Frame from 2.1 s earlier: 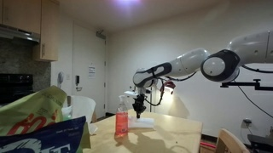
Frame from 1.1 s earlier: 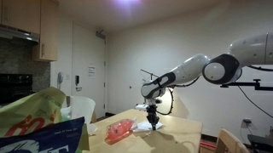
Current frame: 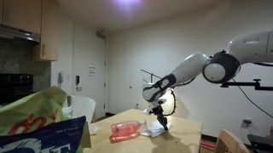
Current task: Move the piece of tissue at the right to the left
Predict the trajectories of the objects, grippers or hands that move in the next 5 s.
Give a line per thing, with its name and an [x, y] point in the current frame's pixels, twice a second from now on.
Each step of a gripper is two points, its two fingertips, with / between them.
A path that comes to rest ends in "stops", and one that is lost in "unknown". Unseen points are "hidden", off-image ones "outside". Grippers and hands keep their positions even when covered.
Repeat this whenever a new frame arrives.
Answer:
white paper tissue: [156, 129] [156, 127] [156, 126] [155, 125] [150, 118] [146, 113] [143, 111] [143, 112] [142, 112] [144, 120] [145, 128]
spray bottle with pink liquid: [128, 129] [131, 129] [134, 129] [137, 129] [135, 129] [132, 127] [129, 126] stops
gripper: [166, 131]/[166, 131] [179, 133]/[178, 133] [178, 133]/[178, 133] [158, 125]/[158, 125] [151, 112]/[151, 112] [148, 103]/[148, 103] [149, 100]/[149, 100] [148, 101]/[148, 101] [147, 101]/[147, 101] [142, 118]/[142, 118] [144, 131]/[144, 131]

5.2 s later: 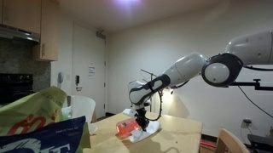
white paper tissue: [145, 131] [147, 131] [149, 131] [150, 131] [151, 129] [152, 127] [154, 126] [156, 129] [153, 131] [141, 126] [135, 127]
gripper: [144, 133]/[144, 133] [145, 133]/[145, 133] [148, 133]/[148, 133] [149, 133]/[149, 133] [149, 133]/[149, 133] [149, 131]/[149, 130] [152, 118]/[152, 118] [158, 130]/[158, 130] [154, 130]/[154, 130] [141, 116]/[141, 116] [138, 118]/[138, 118]

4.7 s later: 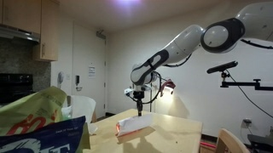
white paper tissue: [136, 124] [135, 129] [136, 133] [143, 132] [152, 130] [160, 129] [168, 128] [177, 125] [183, 126] [186, 127] [186, 128]
gripper: [140, 116]/[140, 116] [136, 121]/[136, 121] [137, 132]/[137, 132] [146, 136]/[146, 136] [156, 133]/[156, 133] [164, 134]/[164, 134] [168, 133]/[168, 133] [181, 124]/[181, 124] [187, 120]/[187, 119] [183, 126]/[183, 122] [173, 129]/[173, 122]

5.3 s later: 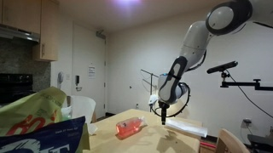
gripper: [164, 124]/[164, 117] [153, 121]/[155, 113] [150, 124]/[153, 116] [149, 122]/[153, 114] [148, 123]/[153, 115] [151, 122]/[156, 114] [146, 120]/[152, 112] [142, 120]/[148, 113] [141, 121]/[147, 115] [140, 117]/[146, 110] [138, 115]/[144, 108]

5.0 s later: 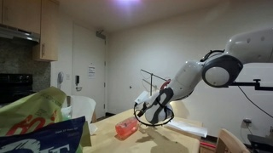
gripper: [138, 115]/[144, 108] [138, 116]/[143, 109] [138, 117]/[142, 110] [144, 123]/[146, 115] [146, 123]/[147, 114] [147, 114]/[148, 105] [144, 115]/[145, 105] [143, 117]/[144, 108] [144, 115]/[146, 106] [144, 115]/[146, 106] [145, 118]/[146, 109]

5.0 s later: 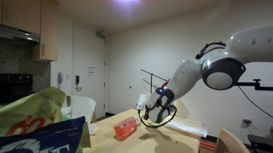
gripper: [145, 118]/[146, 109] [145, 115]/[145, 111] [137, 113]/[137, 113] [132, 112]/[132, 112] [141, 106]/[141, 106] [137, 104]/[137, 104] [135, 116]/[135, 116] [144, 116]/[144, 116] [145, 117]/[145, 117] [143, 115]/[143, 115] [139, 115]/[139, 114]

